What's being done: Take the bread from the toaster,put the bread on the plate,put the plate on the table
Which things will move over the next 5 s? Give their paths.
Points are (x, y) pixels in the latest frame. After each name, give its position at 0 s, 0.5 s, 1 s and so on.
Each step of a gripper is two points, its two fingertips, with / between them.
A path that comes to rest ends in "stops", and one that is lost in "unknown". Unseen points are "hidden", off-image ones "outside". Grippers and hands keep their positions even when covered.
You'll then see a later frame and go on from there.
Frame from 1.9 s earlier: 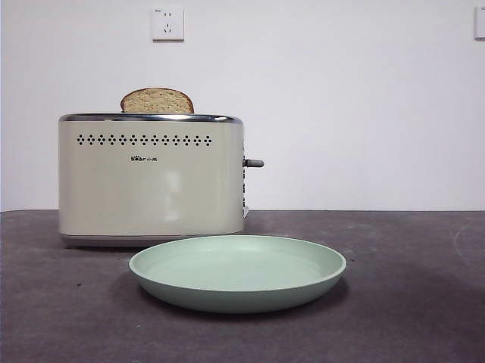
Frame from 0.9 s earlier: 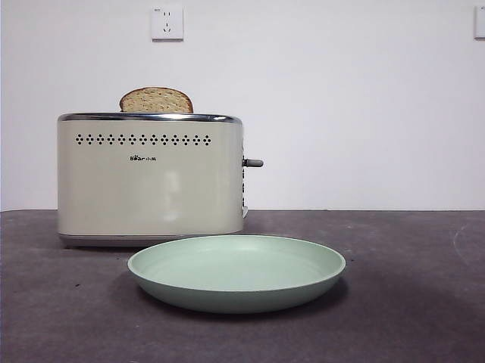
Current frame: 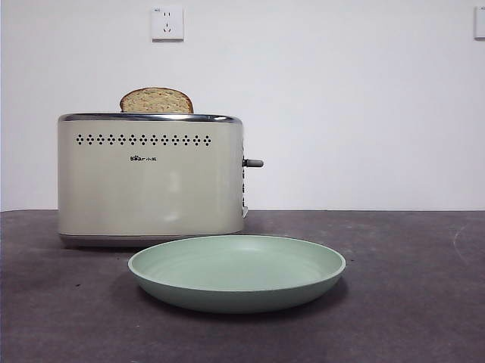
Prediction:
slice of bread: (157, 134) (157, 134) (157, 134) (157, 134) (157, 134) (157, 134) (157, 134) (157, 133) (157, 132) (159, 120) (158, 58)
left gripper: outside outside outside outside outside (82, 10)/(115, 1) (121, 60)/(155, 53) (143, 88)/(169, 83) (151, 98)/(164, 97) (154, 90)/(162, 91) outside

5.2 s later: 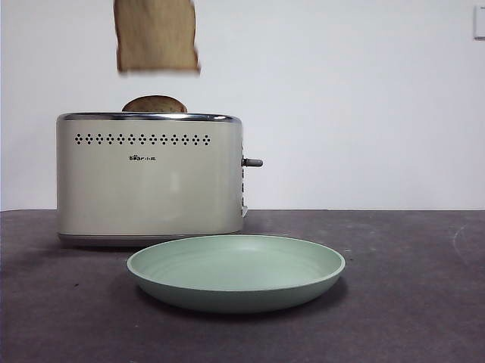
slice of bread: (156, 24) hidden hidden hidden (67, 3) (67, 2) (67, 2) hidden hidden (259, 9) (269, 57)
pale green plate: (237, 272) (237, 272) (237, 272) (237, 272) (237, 272) (236, 272) (231, 270) (238, 268) (234, 116) (250, 36) (262, 81)
right gripper: outside outside outside (355, 50)/(412, 112) (312, 171)/(371, 213) (298, 233)/(343, 263) (313, 252)/(326, 259) (320, 246)/(327, 249) (323, 120)/(329, 124) (346, 49)/(353, 54) (354, 60)/(361, 65)

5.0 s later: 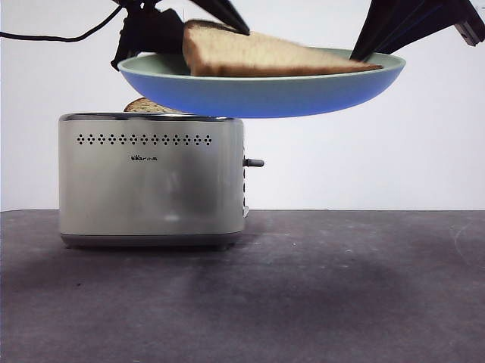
slice of bread: (269, 56) (267, 85) (299, 77) (335, 180) (340, 242) (344, 250) stops
pale green plate: (261, 81) (279, 89) (307, 85) (342, 186) (346, 247) (349, 256) stops
left gripper: (230, 57)/(249, 33) (223, 74)/(227, 0) outside outside outside outside outside outside outside outside outside
right gripper: (354, 60)/(361, 64) (366, 65)/(373, 69) (395, 73)/(402, 77) (413, 174)/(419, 177) (411, 233)/(422, 238) (408, 245)/(438, 254) (396, 140)/(461, 171) outside outside outside outside

